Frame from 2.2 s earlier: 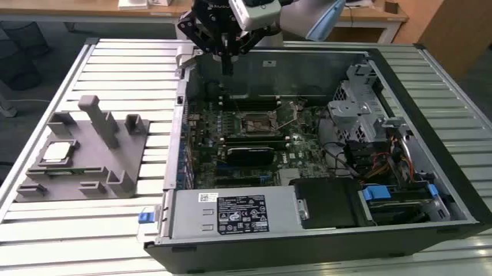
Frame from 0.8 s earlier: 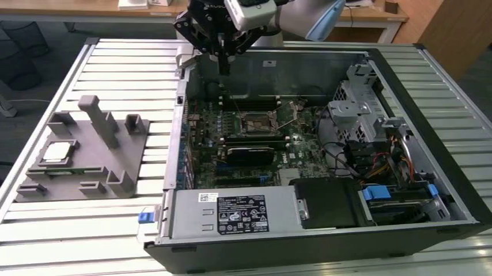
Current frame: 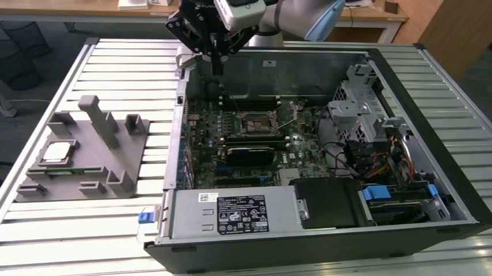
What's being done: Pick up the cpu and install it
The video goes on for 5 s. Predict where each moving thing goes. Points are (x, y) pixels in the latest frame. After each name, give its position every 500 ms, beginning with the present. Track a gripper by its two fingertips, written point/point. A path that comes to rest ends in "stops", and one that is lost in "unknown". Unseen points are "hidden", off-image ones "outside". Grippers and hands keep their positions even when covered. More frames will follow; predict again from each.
gripper: (219, 81)/(218, 81) (213, 81)/(213, 81) (208, 81)/(207, 81) (202, 81)/(201, 81) (196, 81)/(195, 81) (189, 81)/(189, 81) (183, 81)/(183, 81) (177, 81)/(176, 81) (170, 81)/(169, 81) (163, 81)/(163, 81) (157, 82)/(157, 82)

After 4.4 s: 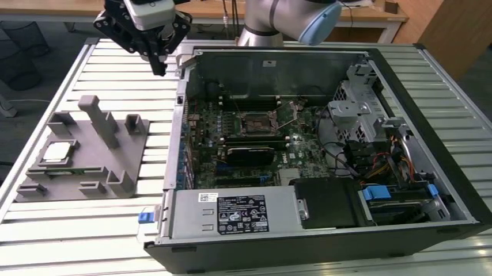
gripper: (164, 81)/(164, 81) (158, 82)/(158, 81) (153, 82)/(152, 82) (146, 82)/(146, 82) (137, 82)/(137, 82) (128, 83)/(128, 83) (120, 84)/(120, 84) (113, 86)/(113, 86) (107, 88)/(107, 88) (101, 90)/(101, 90) (95, 93)/(95, 93)

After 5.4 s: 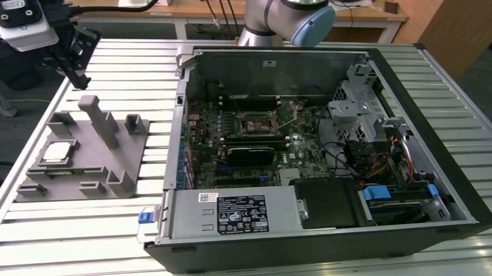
gripper: (91, 95)/(91, 95) (86, 97)/(86, 97) (80, 100)/(80, 100) (74, 103)/(74, 103) (69, 106)/(69, 106) (65, 109)/(65, 109) (63, 112)/(62, 112) (62, 115)/(61, 115) stops

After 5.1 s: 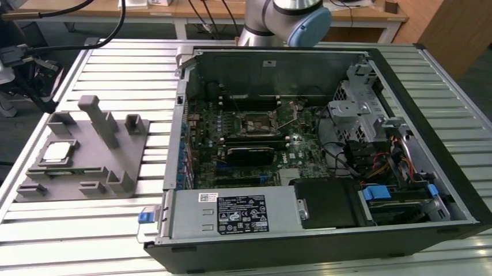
gripper: (61, 117)/(60, 117) (60, 118)/(59, 118) (59, 118)/(58, 118) (58, 119)/(58, 119) (58, 120)/(58, 120) (58, 122)/(58, 122) (58, 123)/(58, 123) (58, 124)/(58, 124) (58, 125)/(58, 125) stops

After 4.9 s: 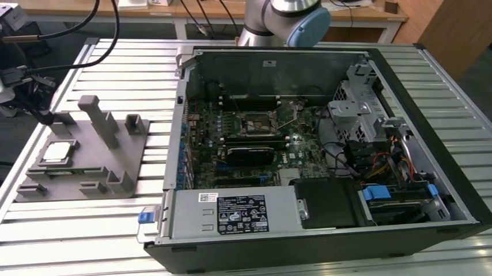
gripper: (59, 128)/(59, 128) (59, 130)/(58, 130) (59, 131)/(58, 131) (59, 133)/(58, 133) (59, 135)/(59, 135) (59, 137)/(59, 137) (59, 138)/(58, 138) (58, 140)/(57, 140) (58, 142)/(57, 142) (57, 144)/(57, 144) (57, 146)/(57, 146)

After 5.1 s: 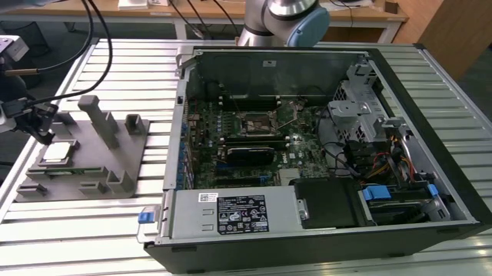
gripper: (58, 146)/(57, 146) (58, 148)/(57, 148) (58, 150)/(58, 150) (59, 152)/(59, 152) (61, 153)/(60, 153) (62, 154)/(61, 154) (62, 154)/(61, 154) (63, 154)/(61, 154) (67, 154)/(56, 154) (71, 154)/(51, 154) (74, 153)/(47, 153)

